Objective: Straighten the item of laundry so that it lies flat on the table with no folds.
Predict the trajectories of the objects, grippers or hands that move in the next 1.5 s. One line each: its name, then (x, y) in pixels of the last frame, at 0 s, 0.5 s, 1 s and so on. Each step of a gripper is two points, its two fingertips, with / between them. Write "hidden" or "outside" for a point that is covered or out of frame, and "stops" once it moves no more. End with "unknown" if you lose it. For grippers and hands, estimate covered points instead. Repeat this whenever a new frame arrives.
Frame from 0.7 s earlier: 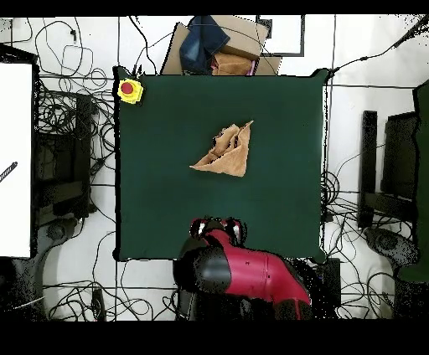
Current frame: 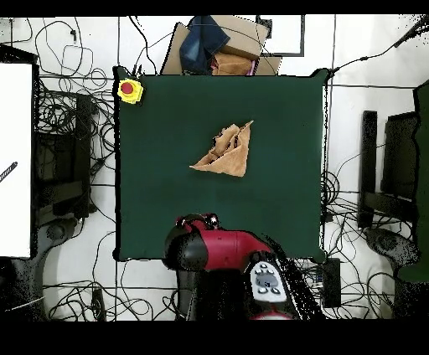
red robot arm gripper: (192, 216)/(206, 216) (188, 204)/(201, 203) (186, 191)/(199, 190) (186, 184)/(198, 183)

